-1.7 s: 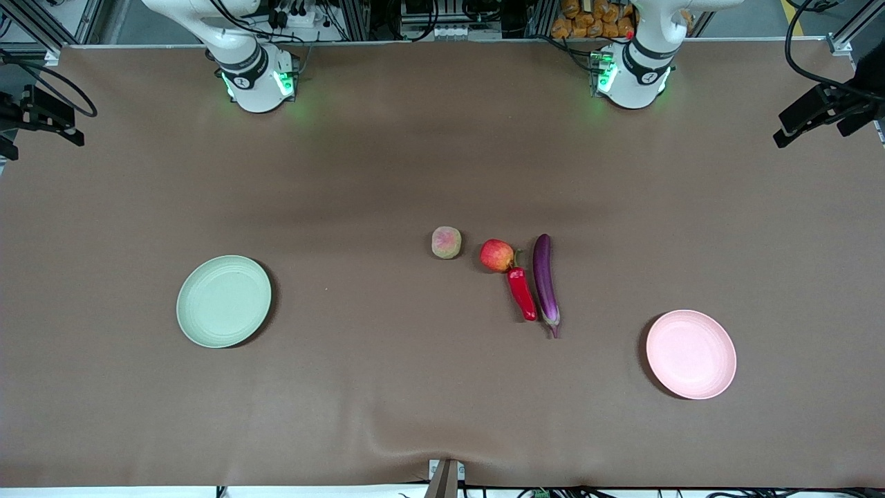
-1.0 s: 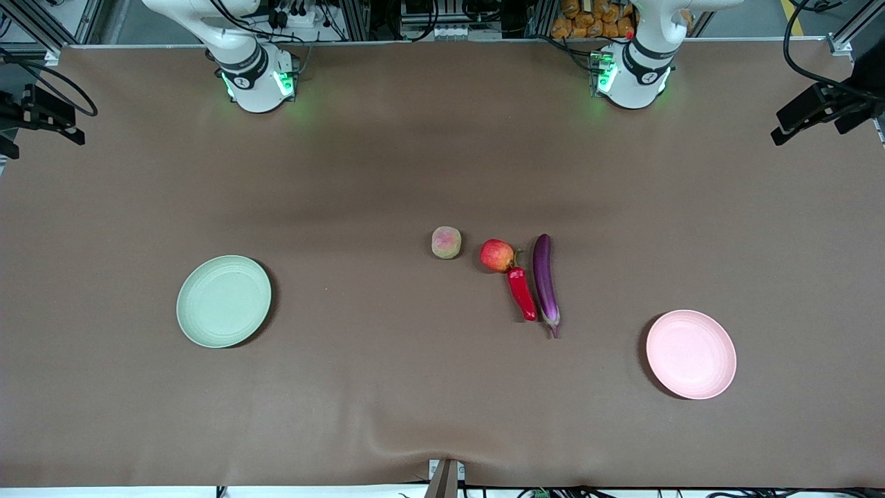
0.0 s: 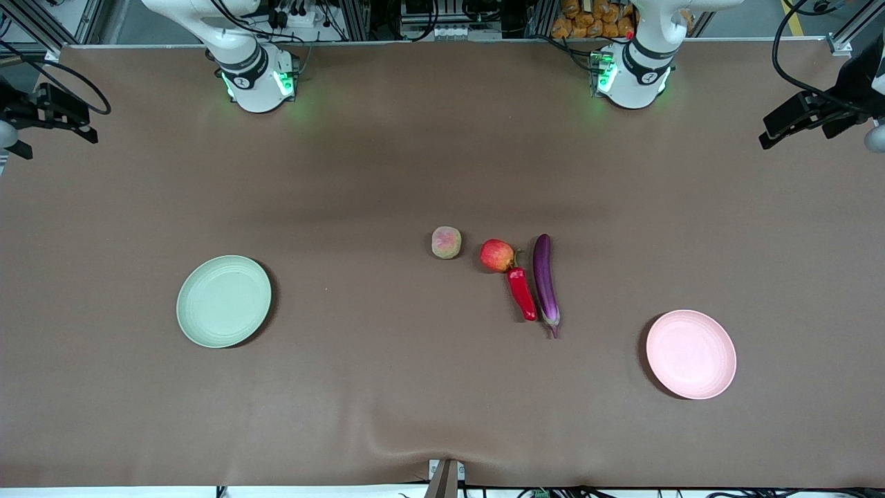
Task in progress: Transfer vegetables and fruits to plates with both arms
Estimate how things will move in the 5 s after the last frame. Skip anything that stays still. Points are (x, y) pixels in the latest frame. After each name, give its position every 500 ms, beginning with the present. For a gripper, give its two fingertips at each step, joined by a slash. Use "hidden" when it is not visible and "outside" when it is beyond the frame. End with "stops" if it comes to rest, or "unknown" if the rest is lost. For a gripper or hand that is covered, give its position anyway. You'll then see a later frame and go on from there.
purple eggplant: (546, 284) (546, 284) (546, 284) (546, 284) (546, 284) (546, 284) (546, 284) (546, 284) (547, 284) (549, 285) (610, 299)
robot's left gripper: (763, 145)/(821, 135) (761, 147)/(818, 137) (761, 146)/(819, 137) (756, 145)/(815, 137) (713, 218)/(767, 212) (627, 309)/(669, 302) (571, 322)/(609, 315) (544, 311)/(580, 302) (532, 305)/(565, 295) (541, 299)/(554, 295) (622, 318)/(635, 314)
robot's right gripper: (33, 153)/(94, 138) (40, 149)/(99, 134) (43, 148)/(101, 133) (43, 148)/(101, 133) (43, 148)/(101, 133) (43, 148)/(101, 133) (43, 148)/(101, 133) (44, 148)/(102, 133) (49, 149)/(107, 133) (46, 154)/(104, 139) (60, 190)/(114, 176)

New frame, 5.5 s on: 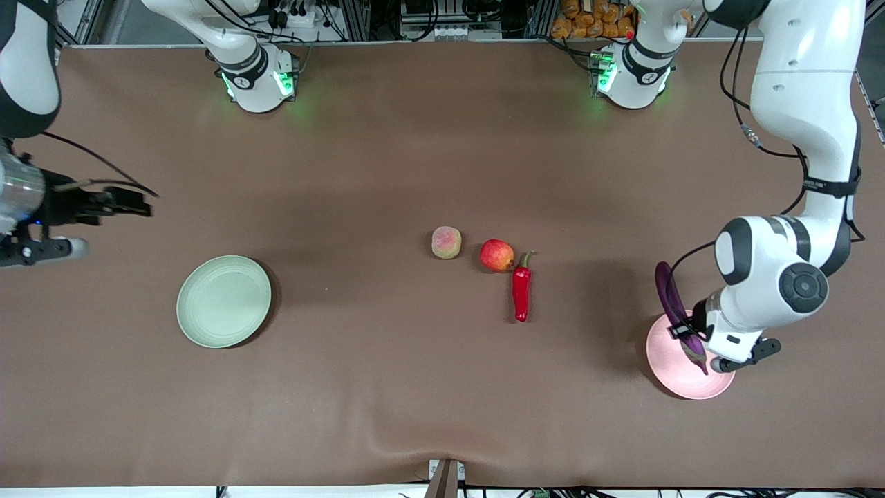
purple eggplant: (679, 315) (690, 328) stops
red chili pepper: (521, 292) (521, 292) (521, 292) (521, 292) (521, 292) (521, 292) (523, 293) (556, 299) (613, 304) (675, 305) (737, 307)
pink-green peach: (445, 242) (445, 242) (445, 242) (445, 242) (427, 243) (377, 245) (283, 261) (212, 277) (201, 282) (209, 282) (217, 282)
robot's left gripper: (672, 333)/(685, 328) (684, 345)/(696, 339) (677, 359)/(707, 344) (601, 348)/(634, 333) (529, 330)/(562, 319) (506, 316)/(538, 307) (516, 306)/(528, 302) (544, 315)/(554, 312) (610, 326)/(621, 322) (684, 327)/(694, 323) (738, 323)/(749, 319)
robot's right gripper: (103, 219)/(150, 212) (255, 235)/(296, 246) (376, 243)/(409, 263) (421, 247)/(451, 266) (432, 236)/(456, 251) (389, 240)/(413, 253) (250, 261)/(280, 273) (185, 277)/(214, 285) (195, 283)/(221, 290) (190, 280)/(225, 288) (214, 267)/(249, 280)

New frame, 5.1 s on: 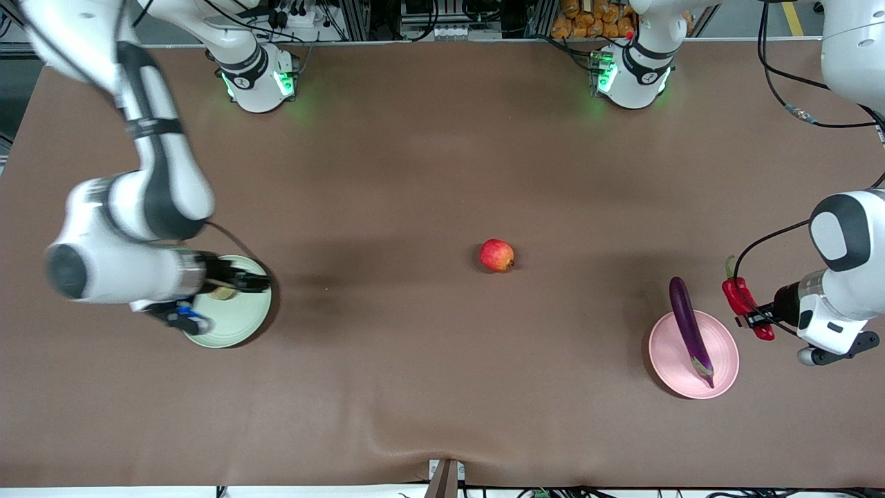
red chili pepper: (745, 307) (741, 298) (742, 281) (740, 295) (738, 313) (734, 329) (728, 339) (722, 346) stops
red pomegranate: (496, 256) (496, 256) (496, 256) (497, 257) (497, 258) (481, 263) (403, 276) (291, 289) (230, 299) (235, 304) (235, 304)
robot's left gripper: (738, 323)/(749, 319) (732, 314)/(743, 311) (736, 298)/(748, 294) (729, 295)/(741, 291) (742, 317)/(754, 314) (729, 344)/(740, 342) (720, 359)/(731, 357) (727, 371)/(764, 362) (794, 352)/(851, 347) (802, 255)/(863, 251) (795, 180)/(857, 176)
robot's right gripper: (230, 266)/(265, 280) (367, 255)/(394, 282) (449, 241)/(469, 269) (481, 232)/(498, 258) (489, 239)/(504, 262) (480, 248)/(494, 269) (390, 267)/(411, 292) (241, 281)/(267, 301) (214, 292)/(237, 310) (208, 282)/(238, 302) (156, 247)/(197, 261)

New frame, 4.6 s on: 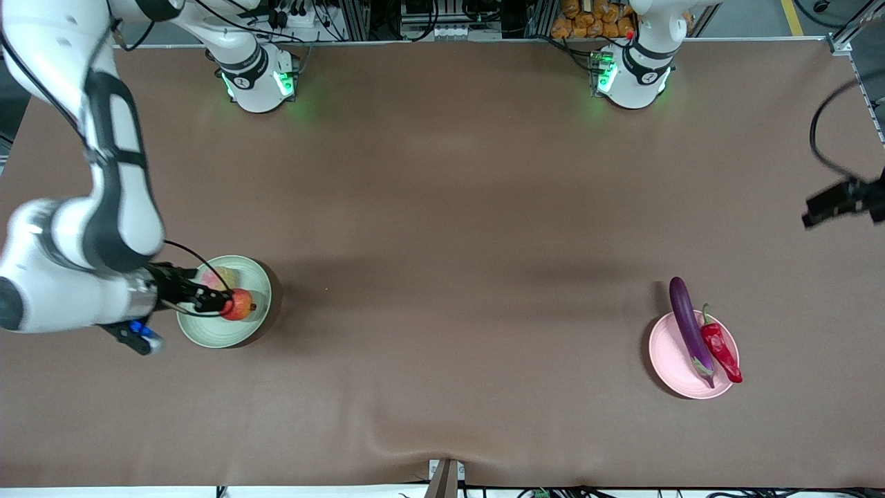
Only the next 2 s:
robot's left gripper: (806, 225)/(868, 220) (790, 180)/(851, 177) (758, 166)/(819, 165) (753, 163)/(813, 162) (762, 153)/(822, 150)
robot's right gripper: (198, 275)/(231, 295) (138, 235)/(182, 248) (46, 180)/(113, 172) (37, 174)/(104, 161) (55, 165)/(118, 151)

